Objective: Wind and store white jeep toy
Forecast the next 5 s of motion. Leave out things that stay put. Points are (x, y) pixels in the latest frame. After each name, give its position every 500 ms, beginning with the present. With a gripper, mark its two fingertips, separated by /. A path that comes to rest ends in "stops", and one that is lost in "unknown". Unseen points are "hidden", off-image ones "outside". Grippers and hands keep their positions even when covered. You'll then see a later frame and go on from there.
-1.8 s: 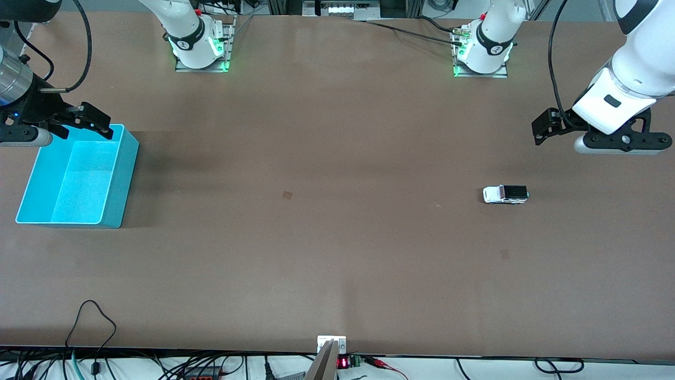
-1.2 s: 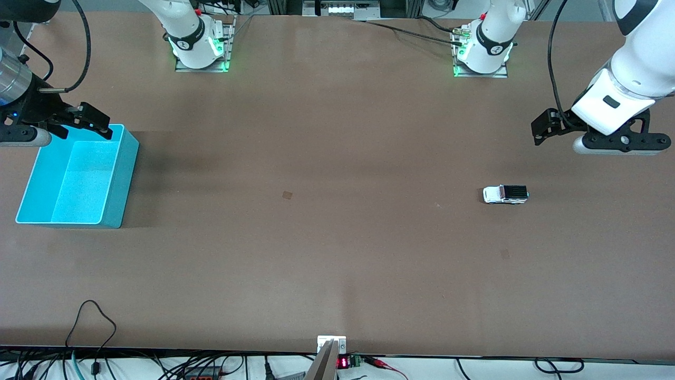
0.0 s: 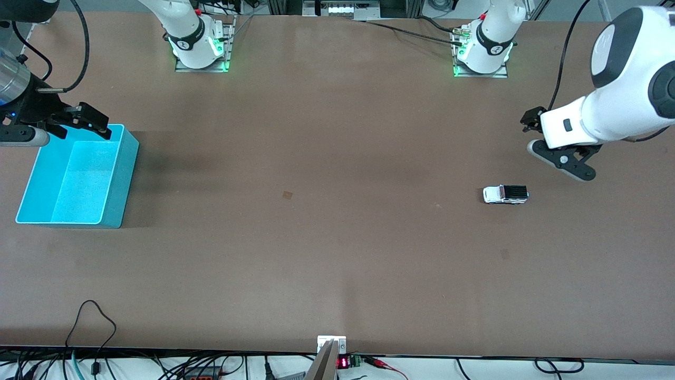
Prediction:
white jeep toy: (505, 194) (505, 194) (505, 194) (505, 194) (505, 194) (505, 194) (513, 194) (532, 195) (550, 195) (559, 195) (562, 195)
robot's left gripper: (527, 129)/(561, 147) (531, 153)/(553, 179) (520, 164)/(532, 192) (516, 178)/(521, 204) (511, 180)/(515, 206) (510, 187)/(512, 201) (510, 187)/(512, 201) (524, 188)/(526, 202) (554, 188)/(557, 202) (565, 188)/(568, 202) (567, 188)/(569, 202)

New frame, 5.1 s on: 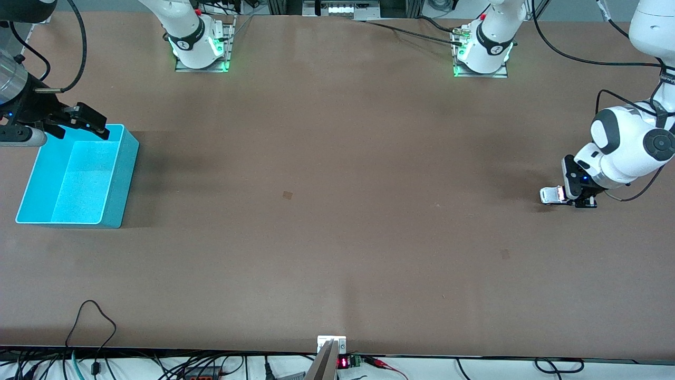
white jeep toy: (562, 195) (564, 195) (566, 195) (566, 195) (558, 195) (550, 194) (521, 194) (470, 193) (400, 192) (330, 191) (269, 190)
robot's left gripper: (567, 188)/(570, 202) (569, 188)/(572, 202) (571, 188)/(573, 202) (573, 188)/(576, 202) (572, 186)/(575, 202) (576, 181)/(580, 207) (586, 176)/(591, 205) (582, 165)/(594, 195) (567, 150)/(589, 176) (552, 143)/(584, 164) (550, 145)/(588, 156)

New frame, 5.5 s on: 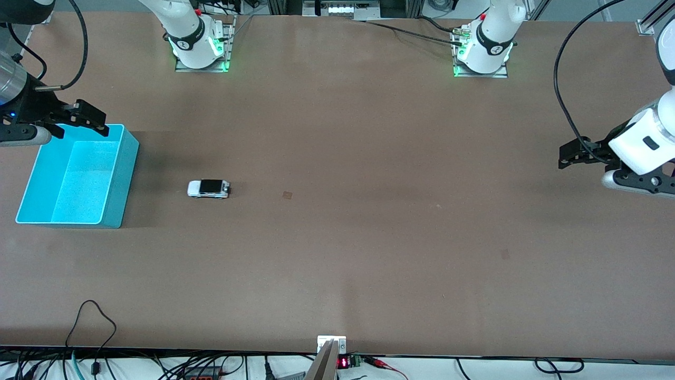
white jeep toy: (209, 189) (184, 188) (179, 188) (179, 188) (179, 188) (179, 188) (179, 188) (174, 190) (170, 193) (156, 193) (121, 189)
robot's left gripper: (561, 164)/(604, 171) (562, 149)/(605, 155) (563, 146)/(605, 152) (554, 145)/(596, 152) (555, 143)/(597, 150) (554, 142)/(596, 149) (555, 139)/(597, 146) stops
robot's right gripper: (65, 135)/(105, 133) (79, 151)/(116, 135) (100, 187)/(124, 160) (129, 193)/(149, 168) (158, 194)/(174, 169) (163, 203)/(174, 176) (171, 205)/(180, 179) (174, 202)/(183, 177) (177, 197)/(182, 183) (152, 202)/(161, 189) (110, 196)/(124, 187)

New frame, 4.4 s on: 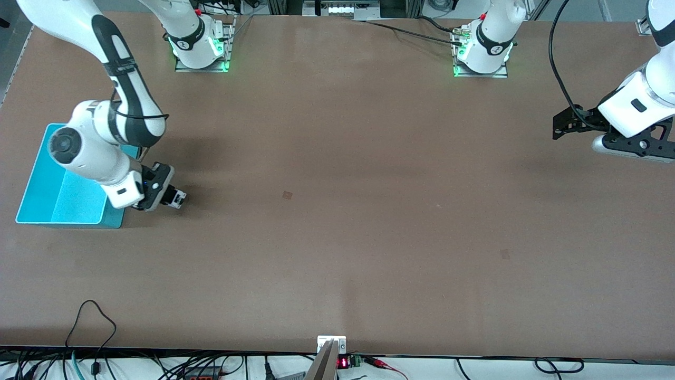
white jeep toy: (167, 194) (129, 191) (111, 181) (97, 169) (91, 162) (95, 161) stops
robot's right gripper: (163, 202)/(170, 189) (122, 197)/(136, 187) (80, 188)/(96, 183) (68, 170)/(85, 169) (83, 168)/(98, 167) (87, 166)/(101, 166) (83, 167)/(105, 166) (54, 172)/(86, 168) (46, 173)/(82, 165) (44, 173)/(84, 163) (64, 146)/(104, 142)

